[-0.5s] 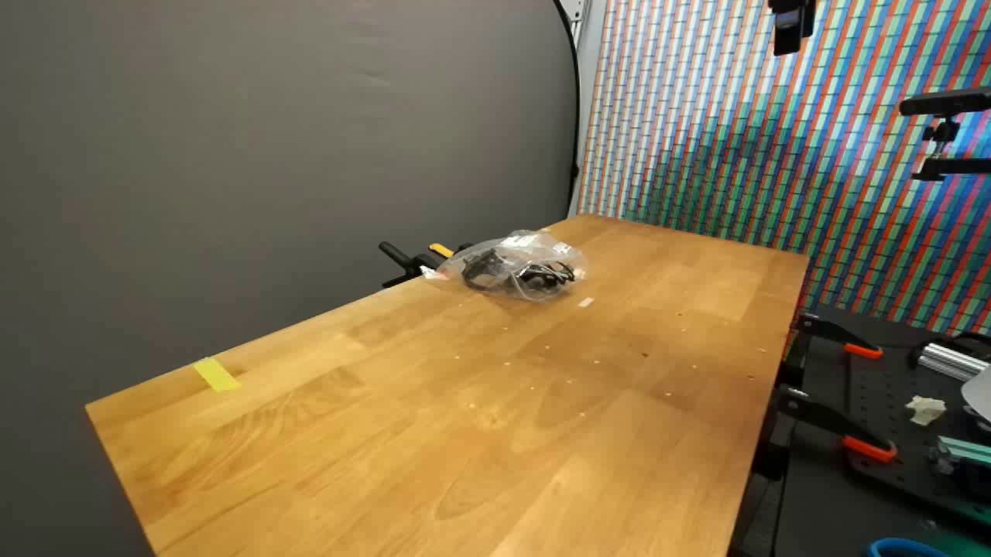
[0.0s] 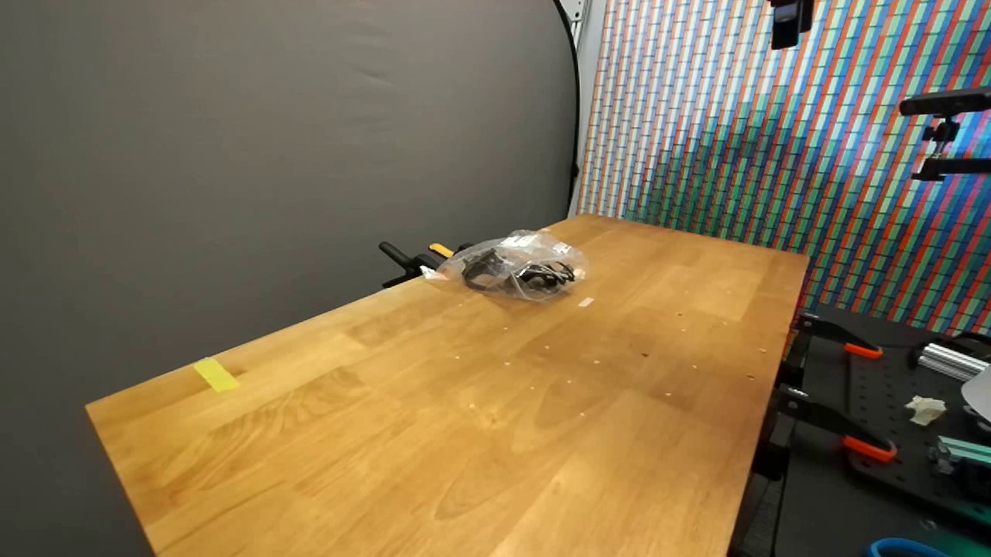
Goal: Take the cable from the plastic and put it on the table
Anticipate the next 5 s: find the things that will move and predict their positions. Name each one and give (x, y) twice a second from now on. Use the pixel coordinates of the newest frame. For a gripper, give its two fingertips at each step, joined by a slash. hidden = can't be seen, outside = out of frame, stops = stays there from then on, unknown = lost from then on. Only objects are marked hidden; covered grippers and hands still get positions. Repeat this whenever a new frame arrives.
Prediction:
gripper: (797, 32)/(784, 47) (745, 82)/(729, 98) (694, 175)/(675, 194) (645, 227)/(619, 240) (615, 265)/(589, 278) (597, 279)/(574, 296) (576, 280)/(555, 301) (566, 272)/(547, 297) (564, 269)/(546, 294) (553, 261)/(537, 282) (550, 270)/(542, 280)

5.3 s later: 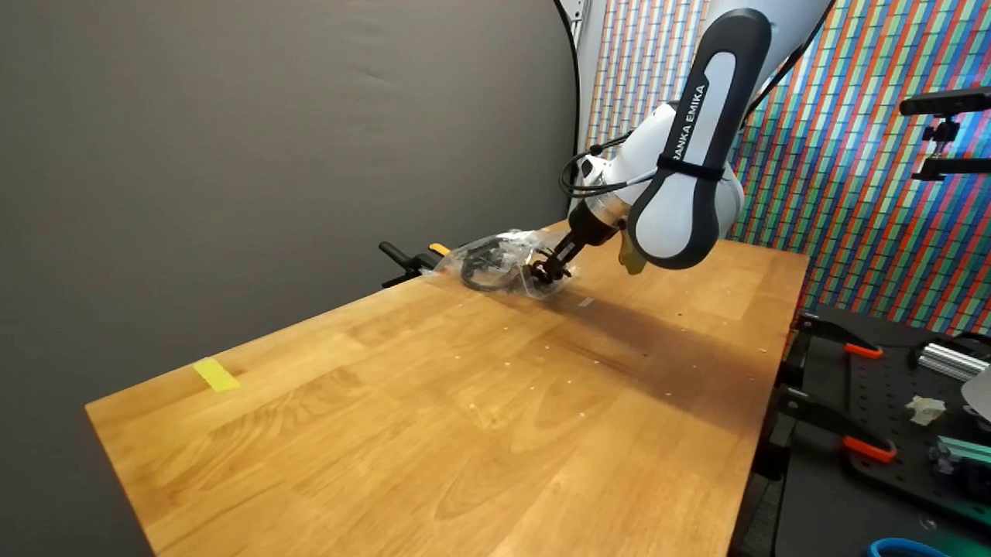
black cable harness: (513, 266) (534, 273) (588, 283) (648, 284) (646, 266) (557, 288) (531, 305) (559, 294) (601, 280) (623, 281) (636, 282)
clear plastic bag: (508, 263) (520, 270) (525, 275) (531, 278) (531, 278) (531, 278) (530, 277) (526, 269) (525, 260) stops
gripper: (547, 271)/(545, 274) (565, 277)/(563, 279) (619, 287)/(618, 289) (686, 269)/(684, 271) (683, 227)/(679, 226) (596, 250)/(591, 247) (567, 298)/(563, 297) (605, 278)/(602, 278) (643, 241)/(639, 242) (680, 224)/(662, 230) (705, 194)/(668, 202)

